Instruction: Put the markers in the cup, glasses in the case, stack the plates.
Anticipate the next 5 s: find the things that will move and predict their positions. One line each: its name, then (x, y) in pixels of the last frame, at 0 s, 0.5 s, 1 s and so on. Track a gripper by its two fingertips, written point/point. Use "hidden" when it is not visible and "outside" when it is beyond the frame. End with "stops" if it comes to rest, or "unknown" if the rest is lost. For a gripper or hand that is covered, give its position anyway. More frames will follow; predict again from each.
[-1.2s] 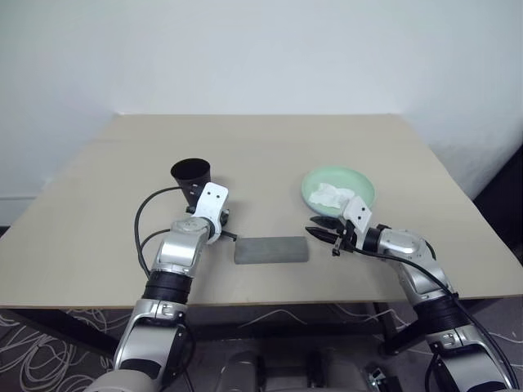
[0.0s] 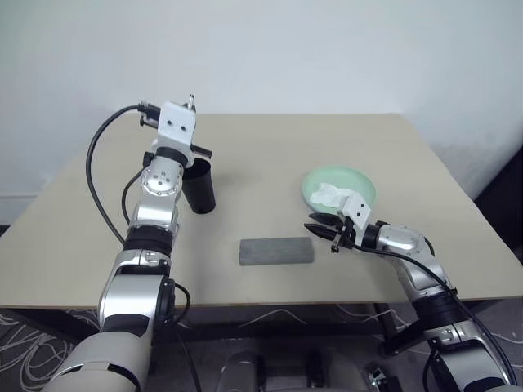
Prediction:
white marker with dark end: (186, 125) (190, 147) hidden hidden hidden hidden hidden hidden hidden hidden hidden
white marker with blue cap: hidden hidden hidden (163, 251) (163, 251) (163, 251) (172, 245) (205, 203) (193, 118) hidden hidden
left gripper: (186, 104)/(195, 106) (188, 121)/(198, 123) (183, 118)/(204, 124) (134, 139)/(159, 140) (139, 219)/(160, 222) (151, 239)/(170, 242) (173, 226)/(183, 229) (214, 182)/(222, 186) (191, 98)/(203, 102) (177, 120)/(194, 127) (193, 166)/(207, 177)

